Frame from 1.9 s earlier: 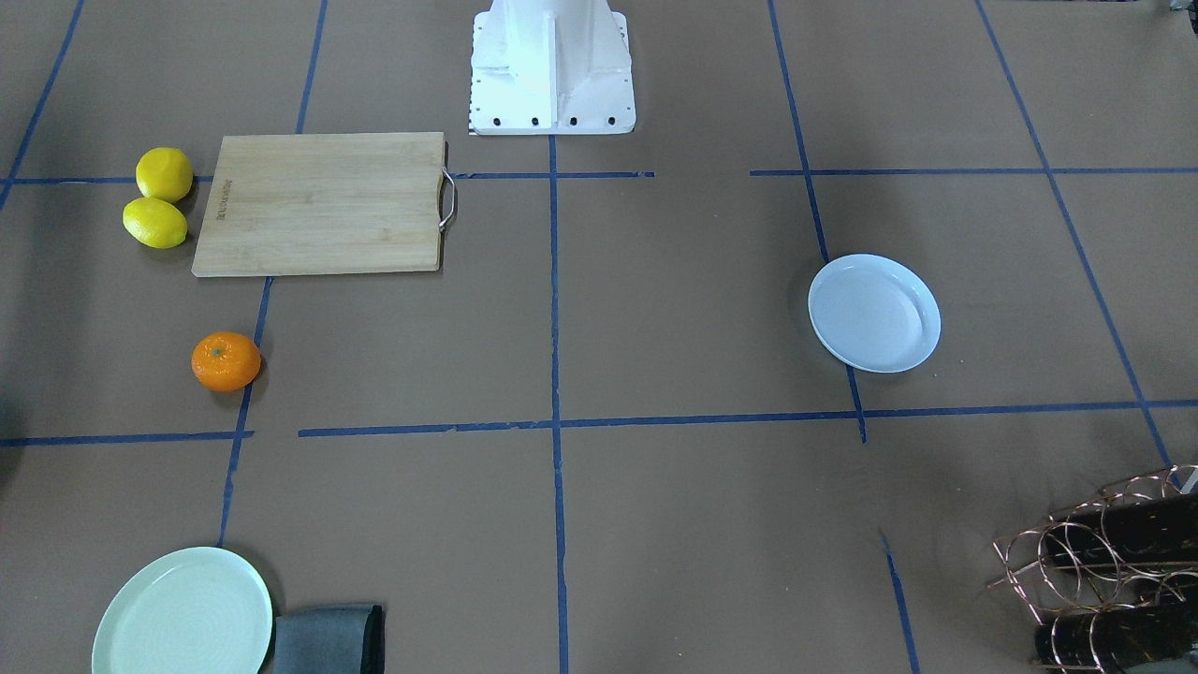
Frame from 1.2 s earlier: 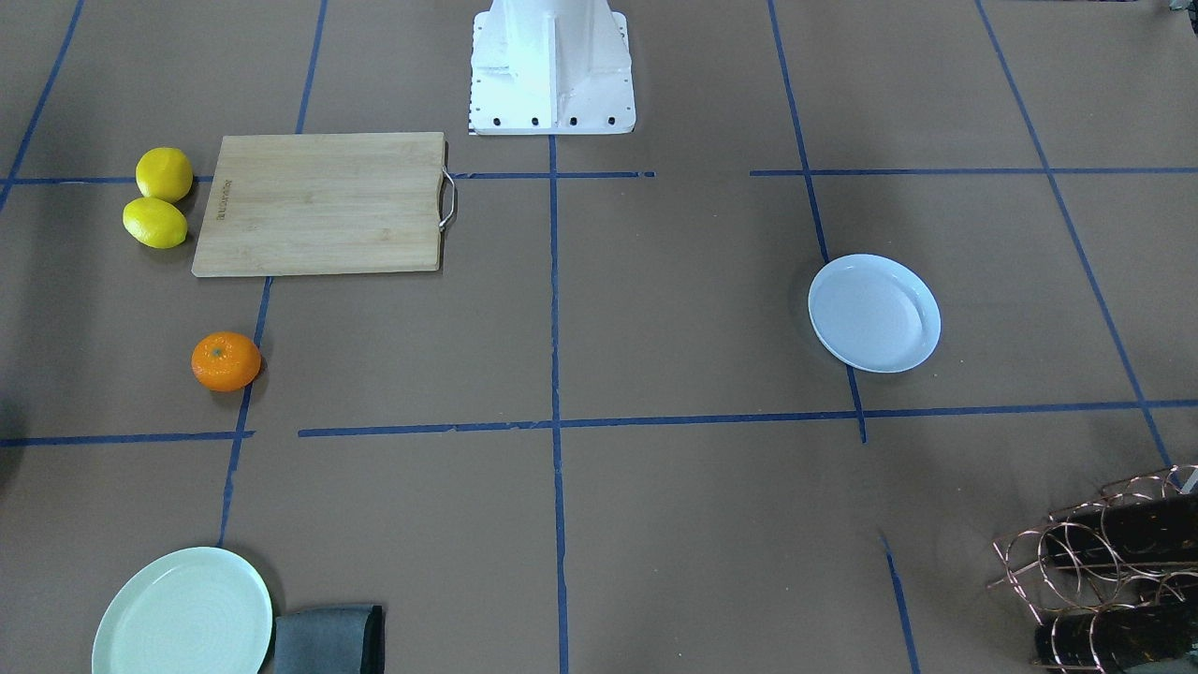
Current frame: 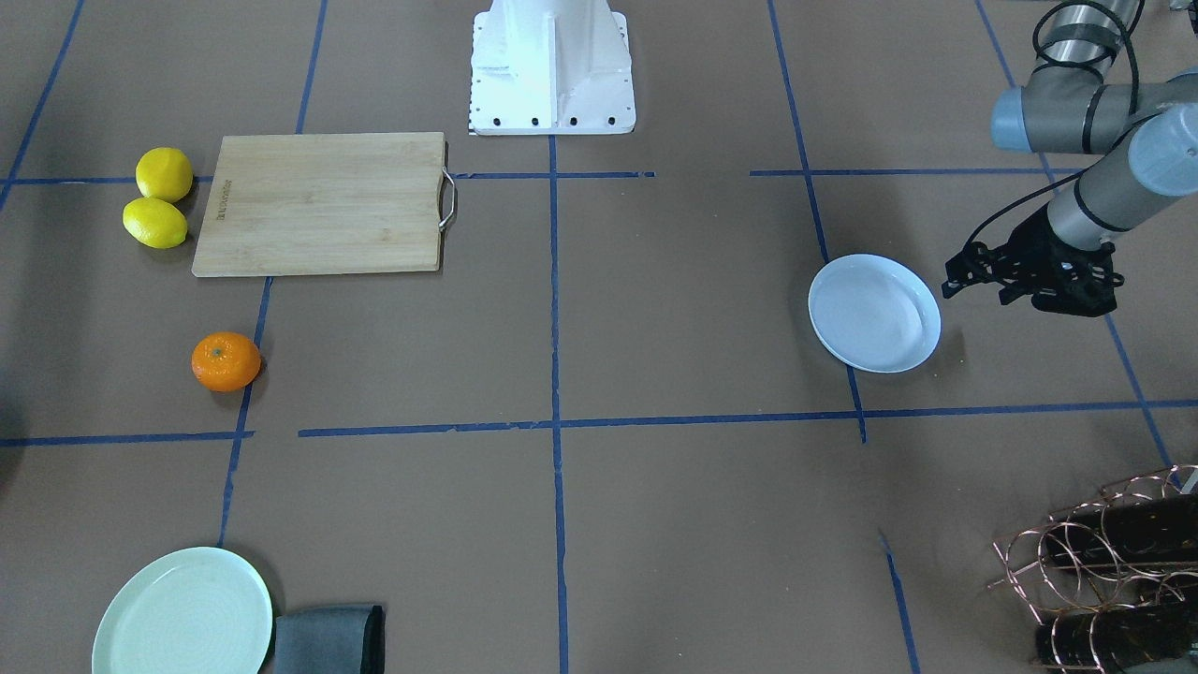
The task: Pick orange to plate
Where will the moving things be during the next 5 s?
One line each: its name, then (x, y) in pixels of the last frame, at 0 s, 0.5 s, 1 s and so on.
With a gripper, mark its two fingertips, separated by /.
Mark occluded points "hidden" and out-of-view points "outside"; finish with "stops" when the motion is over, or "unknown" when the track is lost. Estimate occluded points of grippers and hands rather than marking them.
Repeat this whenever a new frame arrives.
pale blue plate: (874, 313) (874, 313) (874, 313) (803, 315) (694, 307) (546, 285) stops
robot's left gripper: (998, 299)/(945, 292) (965, 311)/(922, 308) (949, 310)/(911, 307) (904, 309)/(902, 308) (716, 286)/(714, 286) (607, 273)/(605, 273) (607, 278)/(605, 278) (623, 265)/(585, 261) (635, 247)/(581, 242) stops
robot's right gripper: outside outside outside outside outside outside outside outside (158, 291)/(86, 305) (225, 319)/(153, 330) (256, 333)/(185, 342)

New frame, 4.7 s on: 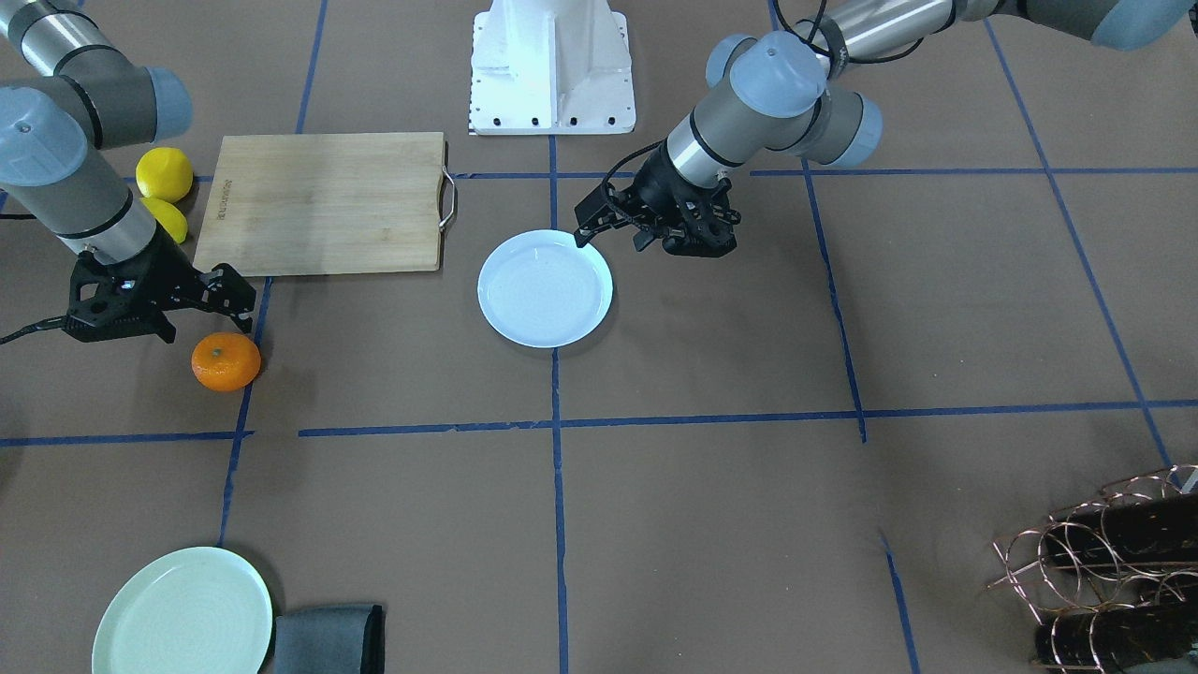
orange: (227, 361) (227, 361) (227, 362) (228, 362) (244, 357) (349, 319) (448, 283) (485, 280) (522, 278) (534, 280) (535, 283)
robot's left gripper: (634, 245)/(580, 241) (635, 245)/(580, 241) (634, 244)/(580, 240) (634, 243)/(581, 240) (636, 243)/(582, 241) (642, 229)/(588, 222) (712, 212)/(661, 203) (750, 214)/(700, 206) stops
robot's right gripper: (246, 329)/(175, 338) (260, 336)/(189, 344) (260, 346)/(189, 353) (267, 355)/(196, 362) (261, 362)/(201, 367) (306, 340)/(249, 346) (482, 280)/(432, 284) (555, 264)/(506, 266) (558, 275)/(509, 275) (559, 288)/(511, 287) (567, 278)/(507, 279)

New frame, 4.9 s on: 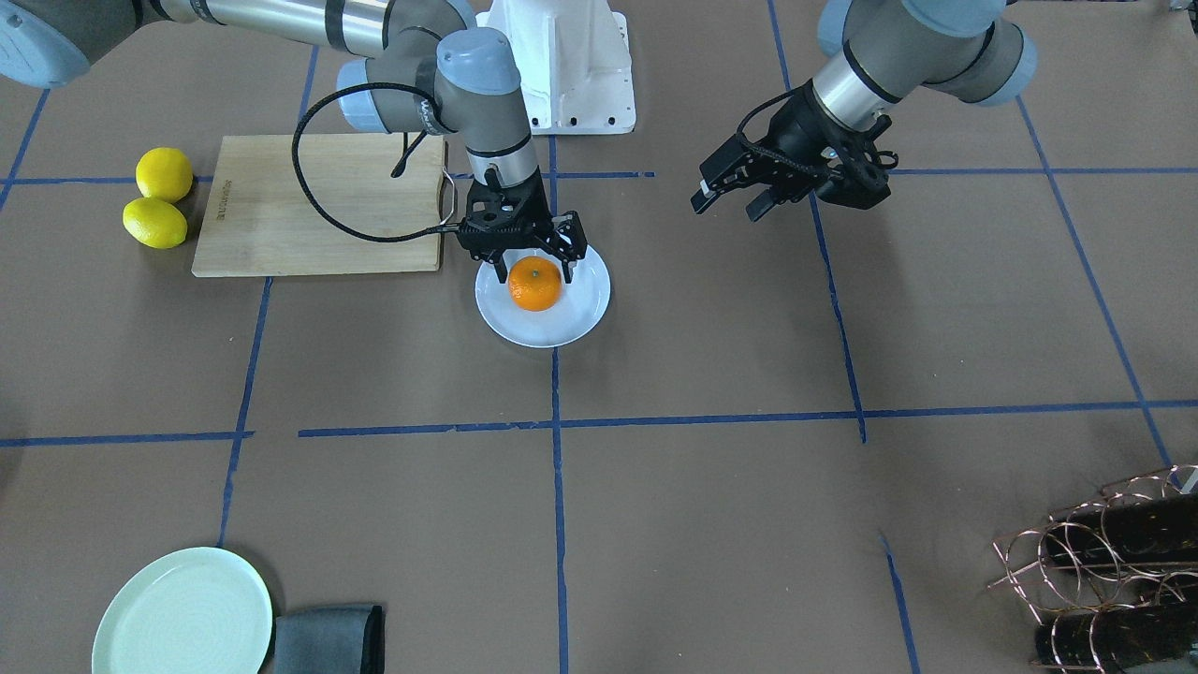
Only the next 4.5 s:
robot's left gripper: (747, 216)/(697, 208) (752, 218)/(702, 209) (797, 227)/(744, 213) (879, 239)/(823, 220) (1040, 229)/(978, 203) (1185, 197)/(1117, 178) outside/(1148, 166) outside/(1147, 164) outside/(1153, 162) outside/(1186, 154)
robot's right gripper: (567, 282)/(507, 282) (529, 240)/(466, 245) (355, 226)/(291, 230) (110, 228)/(40, 242) outside outside outside outside outside outside

